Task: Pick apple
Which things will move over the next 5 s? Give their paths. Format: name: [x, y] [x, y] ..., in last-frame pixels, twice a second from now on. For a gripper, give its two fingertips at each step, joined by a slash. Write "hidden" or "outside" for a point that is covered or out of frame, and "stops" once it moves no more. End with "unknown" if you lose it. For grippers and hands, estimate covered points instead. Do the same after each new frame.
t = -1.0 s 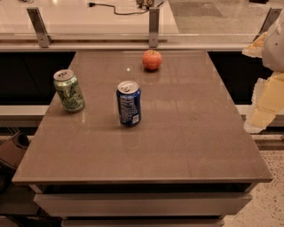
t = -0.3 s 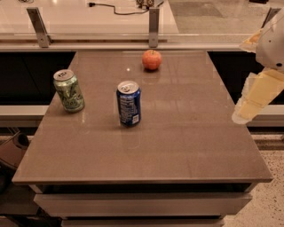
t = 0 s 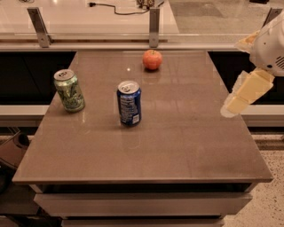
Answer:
robot gripper: [225, 113]/[236, 45] [204, 108]/[224, 49] [188, 104]/[212, 52] [181, 97]/[207, 49] [174, 90]/[201, 46] [166, 83]/[195, 43] [156, 77]/[187, 42] [148, 72]/[181, 43] [145, 69]/[177, 43] [144, 67]/[176, 44] [142, 67]/[174, 44]

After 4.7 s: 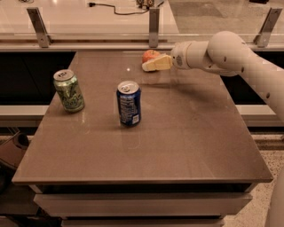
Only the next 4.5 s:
red apple: [152, 60] [152, 60] [152, 60] [152, 60] [149, 60] [146, 60] [145, 61] [144, 59] [143, 54] [143, 51]
robot gripper: [144, 67]/[175, 44] [142, 67]/[173, 44] [138, 66]/[169, 44] [135, 68]/[164, 47] [135, 68]/[153, 52] [136, 68]/[143, 57] [136, 68]/[142, 57] [135, 66]/[141, 56] [134, 61]/[140, 51] [133, 58]/[139, 47]

